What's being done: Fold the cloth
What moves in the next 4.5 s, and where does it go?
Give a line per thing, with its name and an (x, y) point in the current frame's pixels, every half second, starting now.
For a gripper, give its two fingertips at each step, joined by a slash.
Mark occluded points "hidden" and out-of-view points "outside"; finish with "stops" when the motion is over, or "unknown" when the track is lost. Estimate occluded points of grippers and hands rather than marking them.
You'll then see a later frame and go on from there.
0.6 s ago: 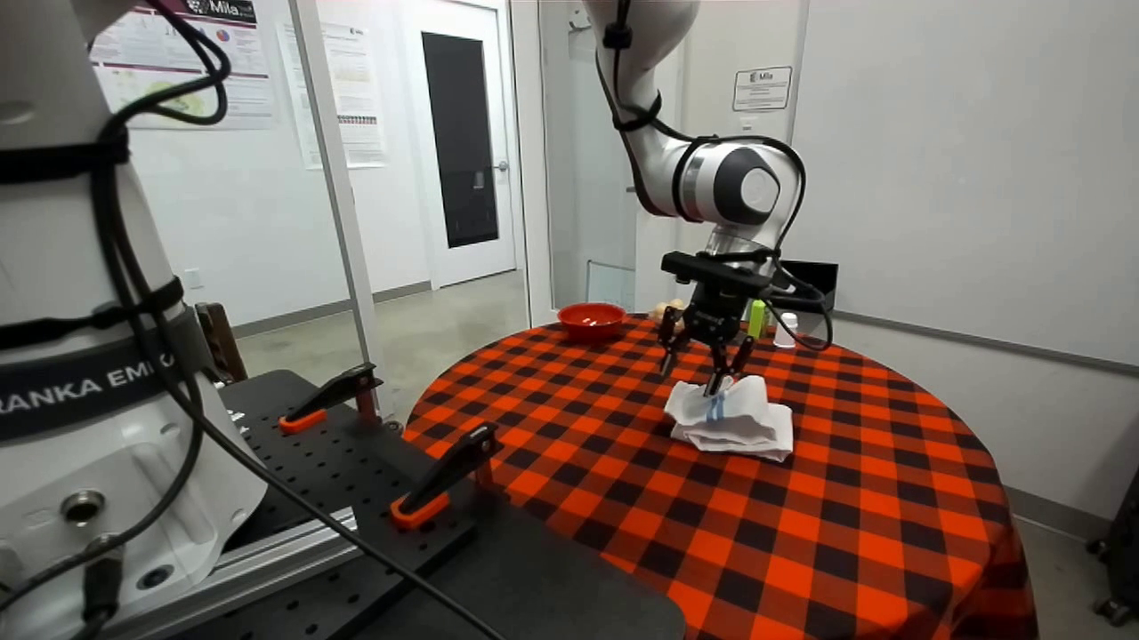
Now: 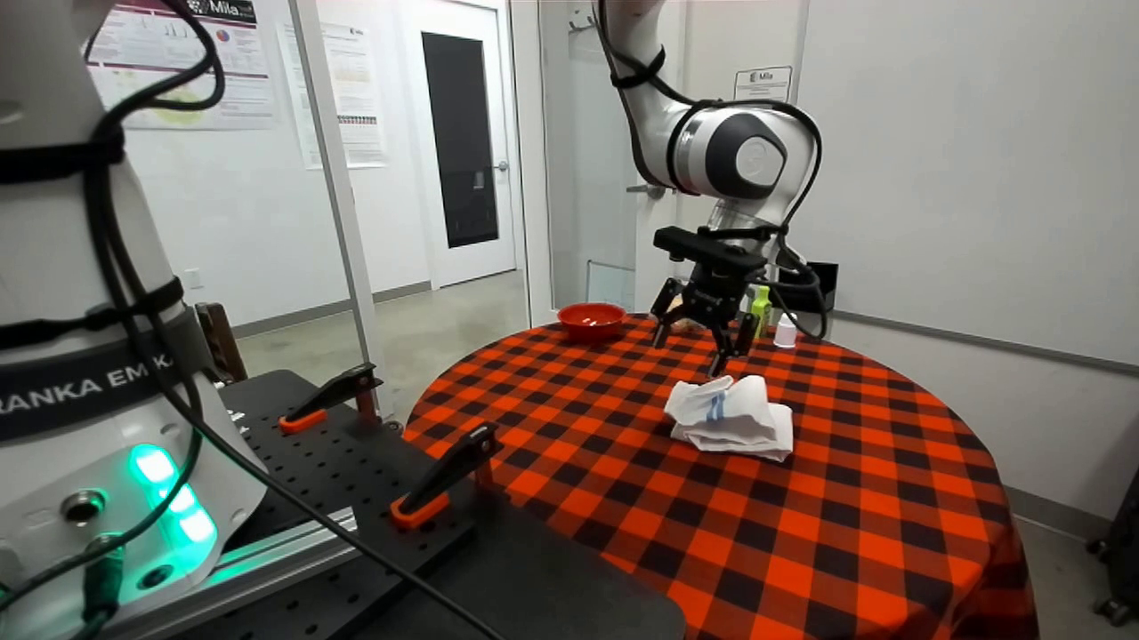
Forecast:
gripper: (711, 380)/(661, 353) (706, 348)/(665, 318) (709, 358)/(672, 329) (732, 380)/(694, 354) (742, 397)/(703, 372) (713, 383)/(677, 359) (690, 369)/(654, 347) (741, 365)/(697, 345) (733, 347)/(680, 331) (725, 311)/(662, 304)

